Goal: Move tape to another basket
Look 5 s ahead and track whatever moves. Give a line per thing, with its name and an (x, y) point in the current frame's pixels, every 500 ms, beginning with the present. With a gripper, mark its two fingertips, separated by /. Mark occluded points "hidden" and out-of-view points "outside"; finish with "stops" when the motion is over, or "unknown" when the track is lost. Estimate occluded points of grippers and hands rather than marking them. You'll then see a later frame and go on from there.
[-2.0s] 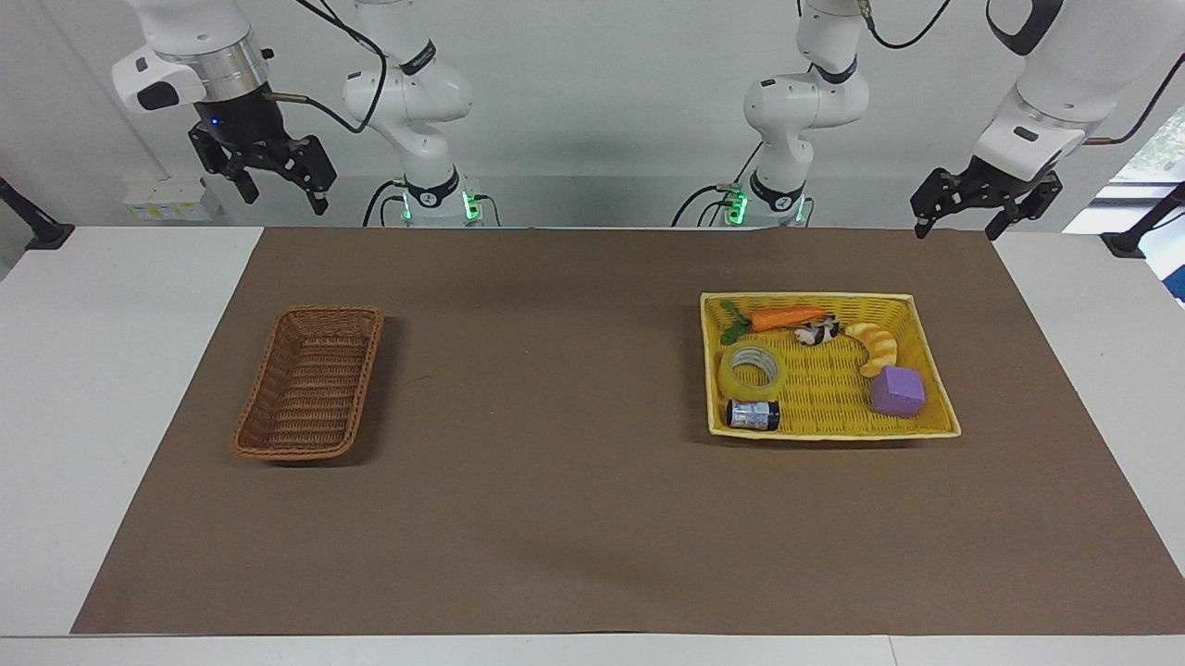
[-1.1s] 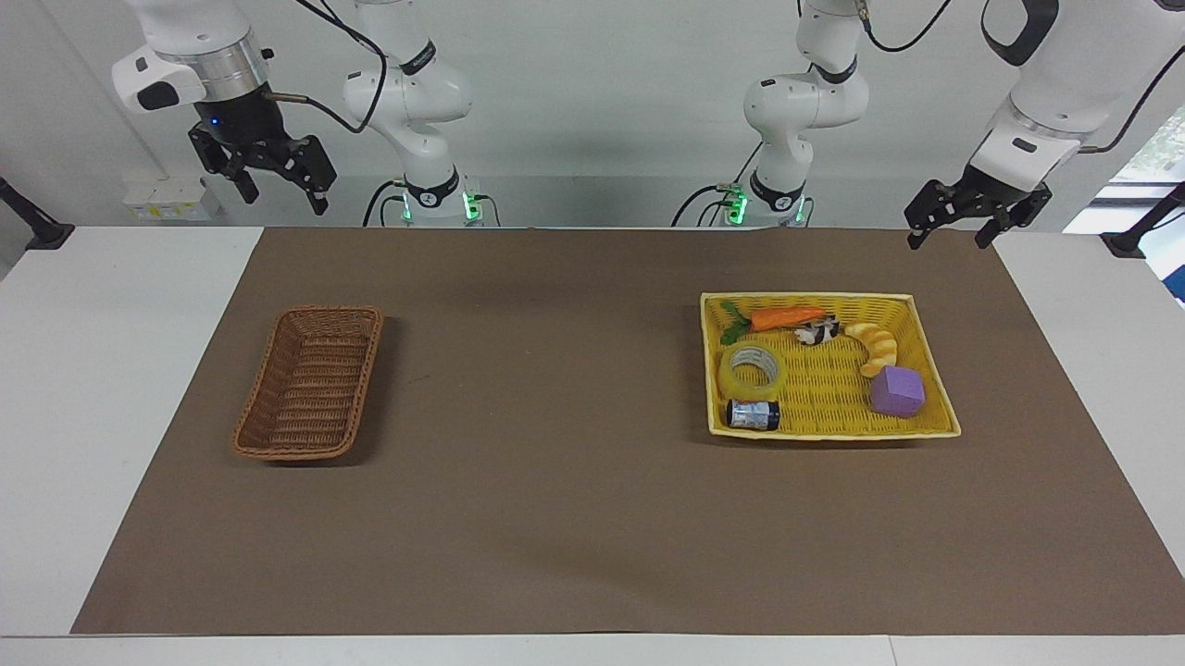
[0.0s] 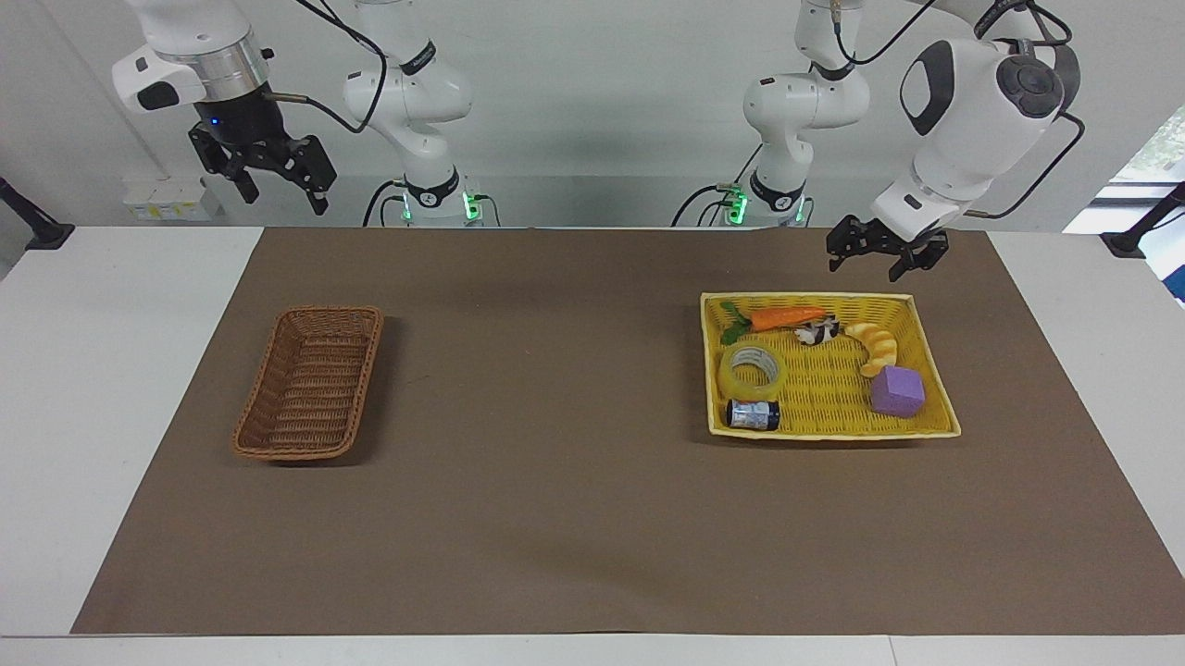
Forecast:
yellow tape roll: (752, 372) (752, 372) (752, 372) (752, 372) (752, 372) (756, 369) (779, 352) (758, 318) (659, 289) (620, 275) (624, 252)
robot's left gripper: (835, 271)/(892, 280) (811, 294)/(866, 297) (801, 315)/(850, 304) (769, 363)/(817, 348) (763, 376)/(794, 367) (776, 372)/(786, 369) (803, 351)/(814, 347) (781, 315)/(791, 313) (674, 309)/(684, 311) (637, 278)/(646, 283) (646, 252)/(655, 258)
robot's right gripper: (255, 198)/(320, 209) (255, 198)/(320, 209) (255, 198)/(320, 209) (255, 198)/(320, 209) (255, 198)/(320, 209) (255, 198)/(320, 209) (255, 198)/(320, 209) (255, 198)/(320, 209) (253, 191)/(317, 202) (309, 203)/(372, 203) (443, 243)/(499, 226)

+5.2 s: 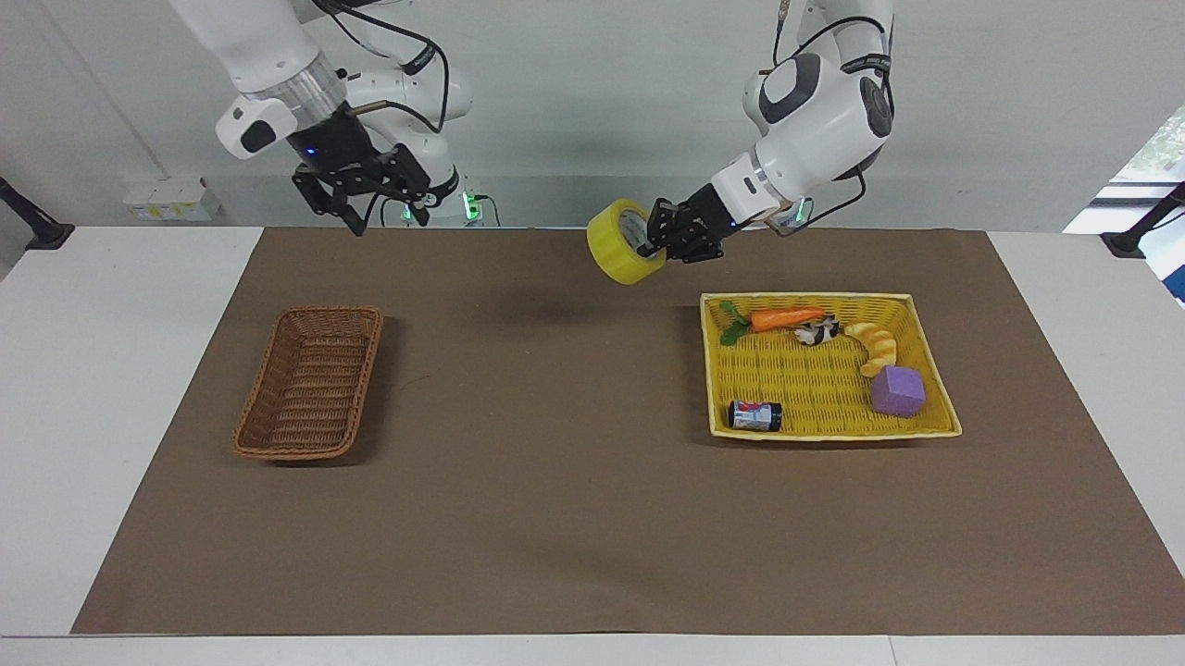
yellow tape roll: (626, 242) (631, 231) (631, 231) (628, 234) (623, 236) (609, 247) (495, 287) (365, 330) (327, 367) stops
robot's left gripper: (646, 252)/(655, 259) (645, 252)/(655, 258) (644, 251)/(653, 258) (640, 250)/(650, 257) (637, 251)/(648, 258) (645, 227)/(681, 251) (759, 243)/(806, 255) (861, 269)/(920, 267) (909, 275)/(972, 273) (911, 276)/(976, 276) (936, 276)/(1002, 274)
robot's right gripper: (476, 244)/(529, 226) (552, 240)/(599, 223) (567, 231)/(615, 211) (582, 231)/(630, 211) (598, 231)/(625, 219) (587, 241)/(614, 231) (507, 277)/(531, 270) (344, 322)/(362, 320) (306, 360)/(323, 357) stops

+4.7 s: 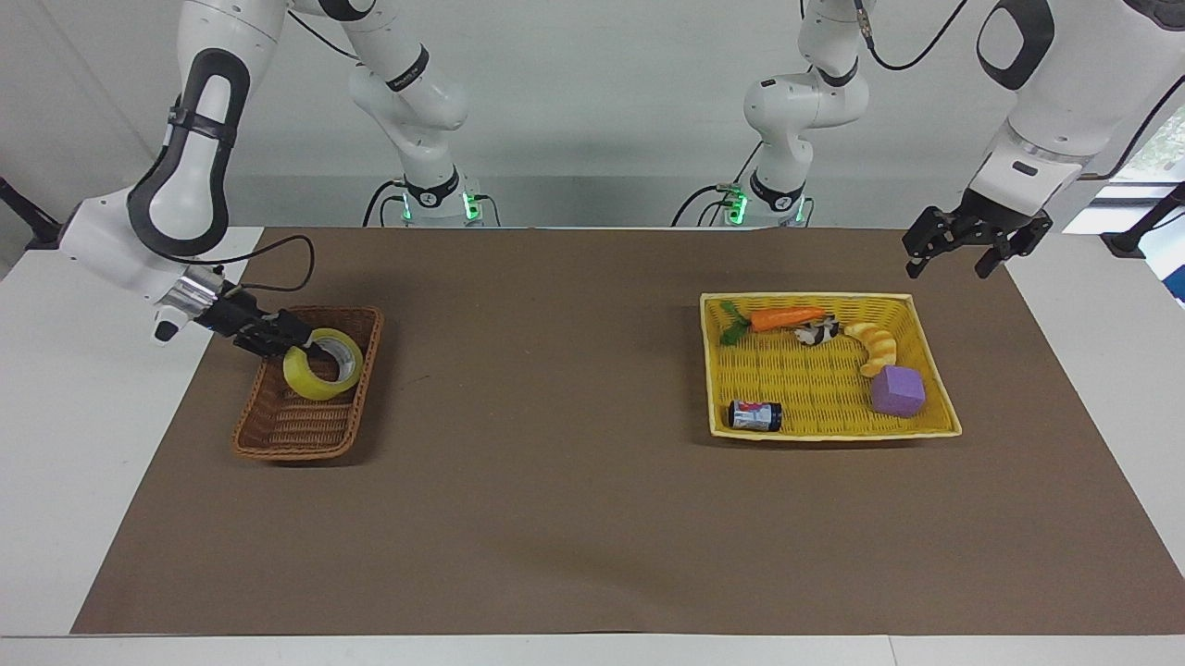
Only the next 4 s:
robot's right gripper: (308, 359)/(324, 353) (303, 359)/(325, 350) (252, 372)/(294, 359) (261, 369)/(320, 367) (337, 319)/(394, 326) (278, 212)/(338, 221) (269, 197)/(328, 209) stops

